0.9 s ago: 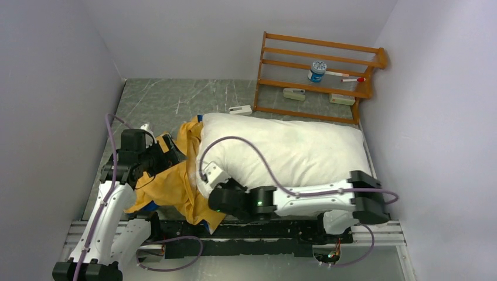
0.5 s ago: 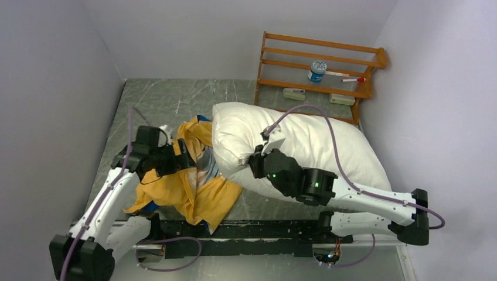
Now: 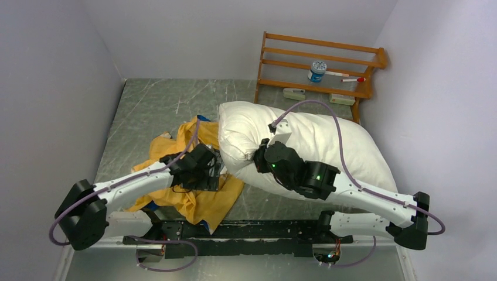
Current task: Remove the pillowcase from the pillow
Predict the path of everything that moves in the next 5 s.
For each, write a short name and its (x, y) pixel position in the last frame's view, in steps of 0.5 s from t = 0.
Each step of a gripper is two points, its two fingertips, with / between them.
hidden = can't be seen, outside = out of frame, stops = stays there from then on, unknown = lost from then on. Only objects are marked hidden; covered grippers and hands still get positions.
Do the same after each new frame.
white pillow: (303, 154) (303, 154) (303, 155) (302, 156) (301, 157) (301, 157) (301, 157) (297, 160) (290, 165) (290, 167) (283, 165)
yellow and blue pillowcase: (188, 175) (185, 172) (176, 164) (172, 163) (176, 168) (170, 160) (156, 157) stops
robot's left gripper: (195, 187)/(217, 189) (206, 190)/(206, 190) (171, 152)/(171, 152) (164, 158)/(179, 153) (188, 156)/(209, 159) (189, 158)/(189, 158) (140, 138)/(142, 138) (141, 147)/(163, 138) (174, 151)/(192, 145) (206, 162)/(221, 161) (225, 159)/(225, 159)
robot's right gripper: (254, 152)/(255, 152) (254, 154)/(255, 154) (253, 158)/(254, 158) (248, 161)/(249, 161) (247, 162)/(248, 162) (247, 162)/(248, 162) (247, 162)/(248, 162) (238, 169)/(239, 169) (194, 201)/(204, 187) (283, 134)/(309, 137) (286, 149)/(299, 152)

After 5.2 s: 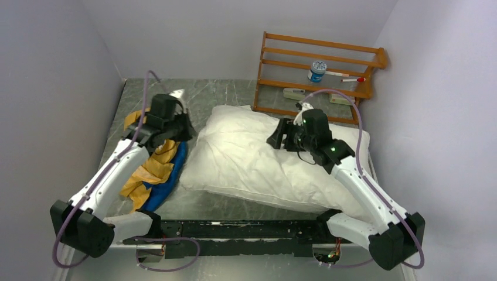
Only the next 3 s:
white pillow: (276, 163) (275, 163) (272, 160) (261, 157) stops
robot's left gripper: (197, 134)/(197, 134) (187, 144)/(205, 144) (221, 155)/(224, 156) (197, 148)/(197, 148) (205, 150)/(206, 150) (184, 142)/(205, 142) (146, 121)/(173, 117)
robot's right gripper: (267, 140)/(281, 142) (308, 122)/(333, 129) (319, 143)/(331, 150) (282, 129)/(293, 132) (291, 125)/(310, 130) (276, 127)/(296, 128) (305, 103)/(331, 108)

